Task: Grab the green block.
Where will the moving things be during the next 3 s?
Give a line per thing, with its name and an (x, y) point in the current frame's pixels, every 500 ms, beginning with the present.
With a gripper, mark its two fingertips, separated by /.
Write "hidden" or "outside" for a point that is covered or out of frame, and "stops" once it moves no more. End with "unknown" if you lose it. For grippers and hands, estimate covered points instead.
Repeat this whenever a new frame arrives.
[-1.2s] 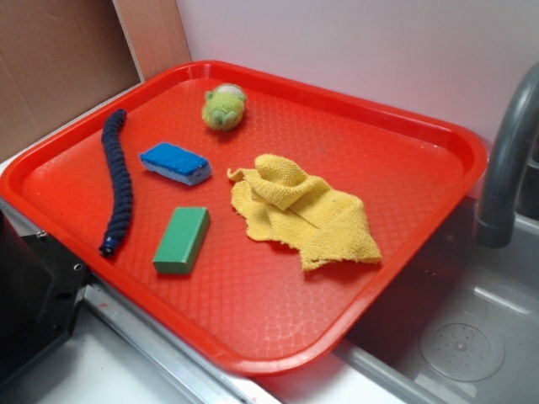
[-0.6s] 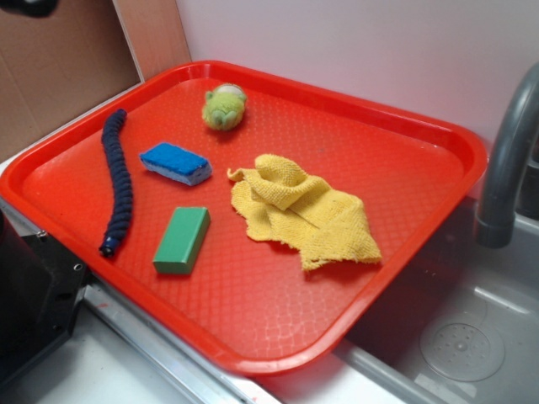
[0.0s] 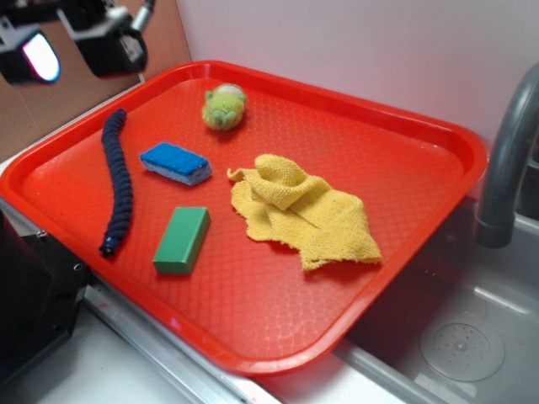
green block: (182, 240) (182, 240) (182, 240) (183, 241) (195, 243) (180, 187) (170, 154)
robot's right gripper: (55, 76)/(124, 67) (110, 137)/(177, 126) (149, 196)/(217, 191) (169, 233)/(236, 230) (191, 240)/(242, 239) (177, 222)/(227, 229) (160, 109)/(206, 115)

